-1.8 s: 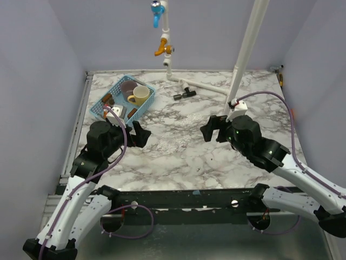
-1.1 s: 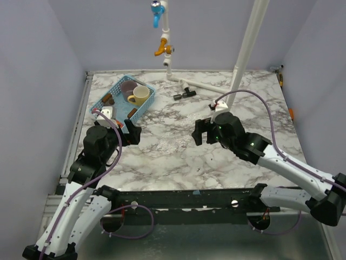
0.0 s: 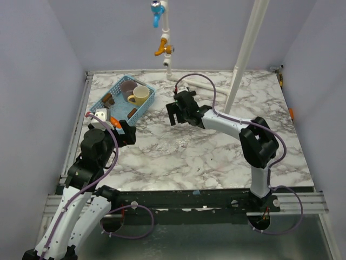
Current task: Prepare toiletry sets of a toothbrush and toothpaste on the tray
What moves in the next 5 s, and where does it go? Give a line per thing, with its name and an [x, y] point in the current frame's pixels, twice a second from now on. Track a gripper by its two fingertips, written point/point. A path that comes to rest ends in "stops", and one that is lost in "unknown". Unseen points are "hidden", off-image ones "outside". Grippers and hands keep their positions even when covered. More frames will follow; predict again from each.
clear textured oval tray: [182, 132] [182, 132] [182, 133] [182, 135] [182, 140] [181, 144] [181, 146] [181, 149] [181, 155] [183, 160] [183, 164]
robot's right gripper: [171, 120]/[186, 115] [174, 116]/[186, 112] [175, 117]/[186, 114] [180, 123]/[192, 119] [182, 130]/[194, 126] [175, 136]/[187, 133] [168, 134]/[180, 131] [164, 137]/[176, 135] [165, 145]/[177, 142] [169, 149]/[181, 148] [169, 151]/[181, 149]

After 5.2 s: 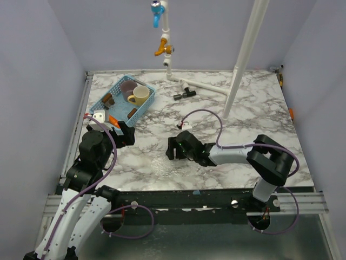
light blue plastic basket: [123, 104] [123, 104] [123, 104] [123, 104] [123, 104] [123, 104] [125, 105] [130, 109] [142, 118] [158, 126] [168, 125]
yellow mug: [139, 95] [139, 95] [139, 95] [139, 95] [139, 95] [140, 96] [141, 97] [146, 102] [159, 115] [175, 128] [184, 129]
purple mug with black handle: [129, 89] [129, 89] [129, 89] [129, 89] [129, 89] [130, 90] [132, 90] [138, 94] [154, 105] [172, 115] [183, 115]
clear holder with brown wooden ends: [119, 107] [119, 107] [119, 107] [119, 107] [119, 107] [120, 107] [120, 107] [124, 111] [136, 119] [151, 126] [160, 124]
orange toothpaste tube: [112, 120] [112, 120] [112, 120] [112, 120] [112, 120] [113, 120] [113, 121] [116, 124] [125, 131] [136, 135] [145, 131]
pink toothpaste tube: hidden hidden hidden hidden hidden hidden hidden [119, 125] [128, 131] [140, 135] [149, 131]
robot's left gripper: [113, 129]/[133, 127] [111, 129]/[131, 126] [104, 128]/[122, 119] [95, 129]/[108, 116] [95, 121]/[104, 111] [102, 123]/[107, 118] [105, 121]/[105, 121] [106, 124]/[107, 124] [116, 130]/[117, 130] [128, 132]/[129, 132] [137, 127]/[138, 127]
robot's right gripper: [167, 154]/[179, 152] [167, 155]/[181, 152] [176, 153]/[190, 149] [179, 149]/[194, 145] [182, 155]/[197, 151] [184, 159]/[198, 155] [186, 160]/[200, 156] [186, 160]/[201, 155] [188, 160]/[202, 155] [190, 160]/[204, 155] [192, 159]/[206, 154]

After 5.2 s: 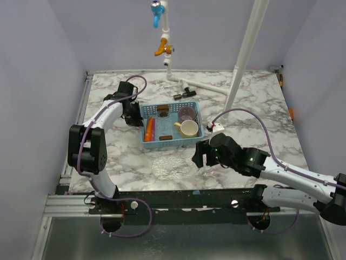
light blue plastic basket: [171, 124] [177, 124] stops
yellow mug: [188, 129] [194, 129] [196, 129] [196, 129] [196, 129] [197, 129] [197, 129] [196, 127] [187, 130] [169, 144] [162, 156]
purple mug with black handle: [187, 115] [194, 115] [196, 115] hidden hidden [196, 115] [196, 115] [196, 115] hidden [196, 117] [196, 117]
clear holder with brown wooden ends: [164, 123] [171, 122] stops
orange toothpaste tube: [149, 129] [155, 128] stops
pink toothpaste tube: [153, 129] [159, 129] stops
robot's left gripper: [142, 125]/[142, 125] [150, 124]/[151, 124] [149, 122]/[155, 120] [143, 112]/[154, 110] [133, 120]/[149, 118] [131, 127]/[148, 127] [131, 127]/[149, 127] [131, 127]/[149, 127] [126, 125]/[145, 125] [113, 127]/[133, 123] [105, 131]/[125, 124]
robot's right gripper: [193, 158]/[207, 154] [194, 154]/[209, 151] [192, 150]/[207, 148] [184, 140]/[199, 136] [188, 132]/[200, 128] [188, 132]/[196, 129] [189, 132]/[191, 131] [190, 129]/[190, 129] [187, 126]/[187, 126] [167, 149]/[167, 149] [162, 165]/[162, 165]

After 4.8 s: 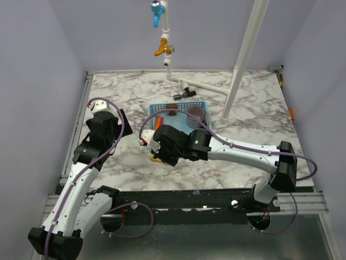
yellow mug: [163, 153] [161, 160] stops
robot's left gripper: [108, 129]/[128, 123] [101, 133]/[121, 125] [99, 134]/[119, 125] [99, 134]/[119, 125] [99, 134]/[119, 125] [99, 134]/[118, 125] [99, 134]/[119, 125] stops
robot's right gripper: [163, 159]/[163, 159] [160, 167]/[160, 167] [157, 169]/[157, 169] [158, 168]/[158, 168] [157, 171]/[159, 166] [157, 157]/[162, 149] [175, 125]/[182, 119] [180, 114]/[188, 111] [184, 115]/[192, 113] [187, 117]/[190, 116] [188, 116]/[188, 116]

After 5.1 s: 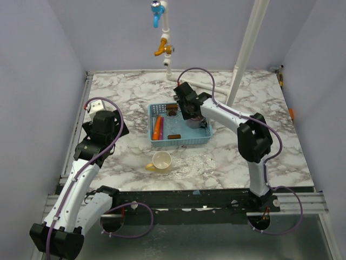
purple mug with black handle: [196, 117] [200, 118] [205, 131] [207, 156] [208, 158] [208, 160] stops
robot's right gripper: [188, 116]/[188, 116] [193, 109]/[193, 109] [199, 130]/[199, 130] [200, 155]/[200, 155] [202, 160]/[202, 160] [200, 159]/[200, 159] [200, 161]/[200, 161] [197, 162]/[203, 159] [185, 145]/[194, 141] [176, 128]/[185, 126] [176, 121]/[185, 120]

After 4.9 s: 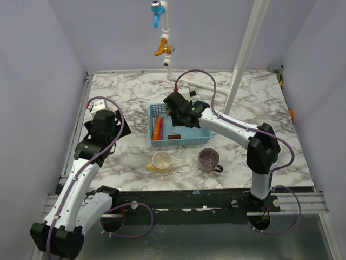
clear holder with brown wooden ends: [172, 122] [172, 122] [172, 122] [172, 122] [172, 121] [173, 119] [175, 115] [179, 120] [181, 131] [183, 149] [185, 154]
robot's right gripper: [177, 121]/[186, 120] [177, 122]/[185, 121] [174, 121]/[183, 120] [176, 121]/[180, 121] [177, 121]/[180, 121] [178, 119]/[181, 119] [179, 110]/[182, 110] [187, 111]/[190, 111] [185, 125]/[189, 124] [188, 144]/[192, 143] [191, 152]/[195, 152]

